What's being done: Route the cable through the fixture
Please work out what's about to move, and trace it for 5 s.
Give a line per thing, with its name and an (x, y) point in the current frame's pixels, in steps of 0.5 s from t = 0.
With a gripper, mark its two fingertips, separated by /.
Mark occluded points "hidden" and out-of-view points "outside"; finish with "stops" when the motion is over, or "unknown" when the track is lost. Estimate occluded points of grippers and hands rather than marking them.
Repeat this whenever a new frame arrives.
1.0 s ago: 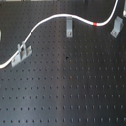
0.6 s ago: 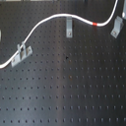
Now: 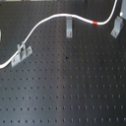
white cable with red band: (56, 16) (57, 15) (58, 16) (60, 17) (60, 13) (60, 11) (59, 10) (59, 8) (58, 7) (57, 7) (56, 7)

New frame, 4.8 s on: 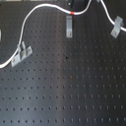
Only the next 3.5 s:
white cable with red band: (56, 7) (55, 8) (55, 10) (55, 11) (54, 10) stops
robot gripper: (98, 2)/(98, 0) (94, 6)/(93, 3) (90, 12)/(90, 8) (89, 18)/(89, 15) (89, 22)/(88, 18) (89, 22)/(89, 19) (89, 22)/(89, 19) (90, 22)/(90, 19)

